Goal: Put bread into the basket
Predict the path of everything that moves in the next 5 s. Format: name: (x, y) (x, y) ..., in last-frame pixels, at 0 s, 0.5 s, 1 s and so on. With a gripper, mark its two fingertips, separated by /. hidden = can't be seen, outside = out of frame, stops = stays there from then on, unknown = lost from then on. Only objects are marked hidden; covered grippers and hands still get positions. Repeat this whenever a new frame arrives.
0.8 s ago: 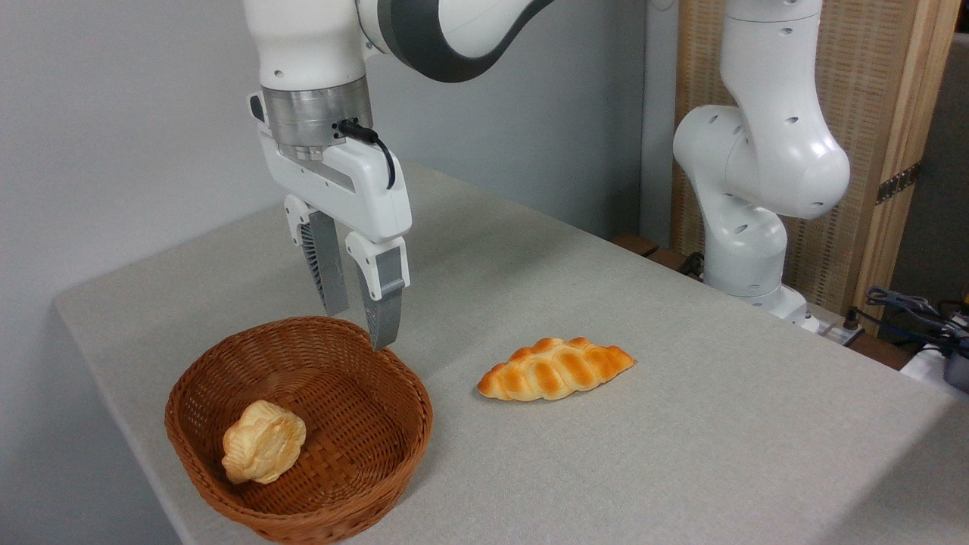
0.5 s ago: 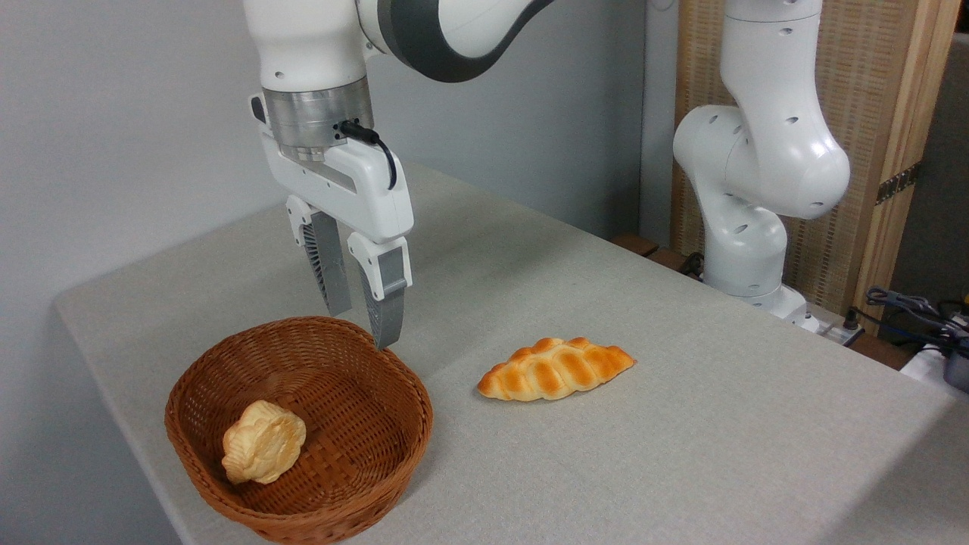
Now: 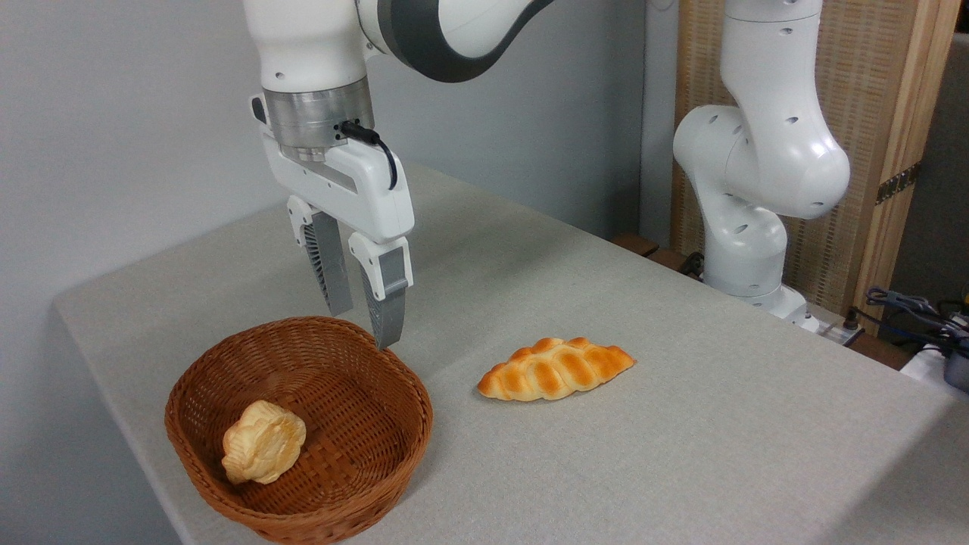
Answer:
robot gripper: (342, 312)/(388, 345) (342, 312)/(388, 345) (344, 312)/(390, 345) (358, 310)/(404, 344) (381, 311)/(425, 345) (413, 310)/(453, 345) (500, 329)/(521, 365) (533, 340)/(547, 381) (547, 346)/(557, 388) (548, 353)/(555, 382) (545, 356)/(549, 372)

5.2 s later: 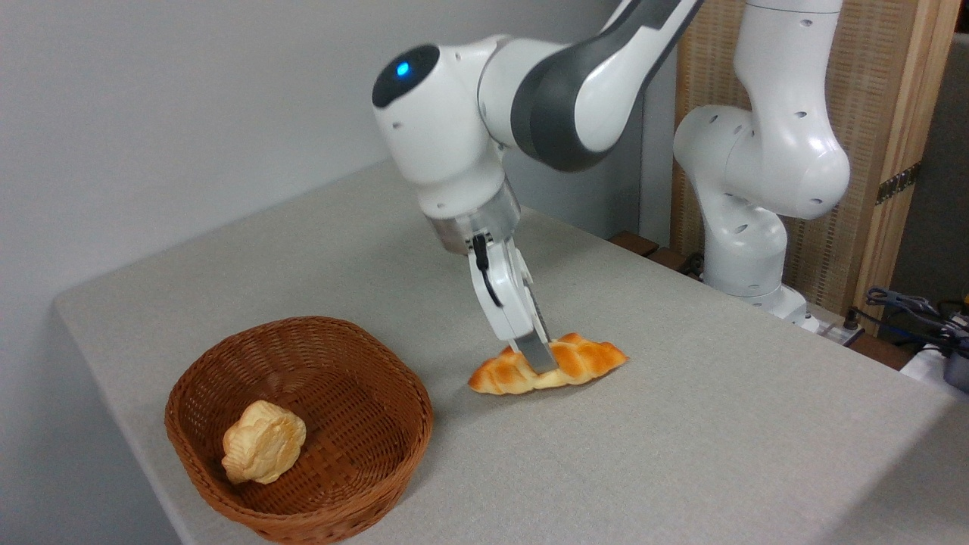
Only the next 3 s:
long golden croissant: (547, 365) (475, 342) (373, 339) (319, 386) (318, 459) (318, 472) (318, 472)
robot gripper: (542, 356)/(545, 369) (475, 332)/(481, 345) (377, 327)/(389, 340) (316, 339)/(337, 360) (303, 330)/(333, 368) (338, 329)/(378, 369) (386, 306)/(438, 348)

